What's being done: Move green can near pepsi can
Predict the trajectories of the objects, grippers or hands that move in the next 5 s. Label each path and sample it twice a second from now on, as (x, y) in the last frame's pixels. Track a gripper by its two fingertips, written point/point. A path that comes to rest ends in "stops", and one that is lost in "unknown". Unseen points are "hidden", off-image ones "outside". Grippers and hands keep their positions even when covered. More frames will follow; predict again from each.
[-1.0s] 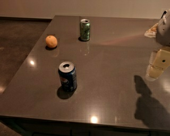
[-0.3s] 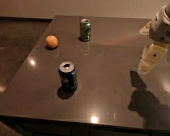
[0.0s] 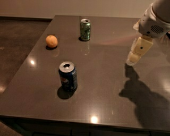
green can: (85, 30) (85, 30) (85, 30) (85, 30) (85, 30) (85, 30) (85, 30) (84, 30) (83, 29) (84, 33) (85, 42)
robot gripper: (129, 63)/(134, 27) (116, 52)/(127, 22) (102, 42)/(116, 18) (91, 37)/(106, 17) (83, 32)/(97, 16) (78, 31)/(91, 18) (77, 30)/(86, 21) (78, 29)/(83, 22) (77, 28)/(81, 22) (79, 34)/(81, 25) (82, 45)/(82, 32)

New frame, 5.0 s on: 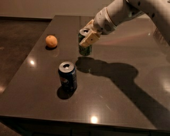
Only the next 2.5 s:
green can: (85, 42) (84, 49) (82, 57) (81, 62) (80, 63) (79, 64)
robot gripper: (82, 45)/(82, 32) (81, 53)/(79, 40) (81, 61)/(76, 47) (81, 66)/(74, 52) (80, 68)/(73, 54) (79, 69)/(72, 55)

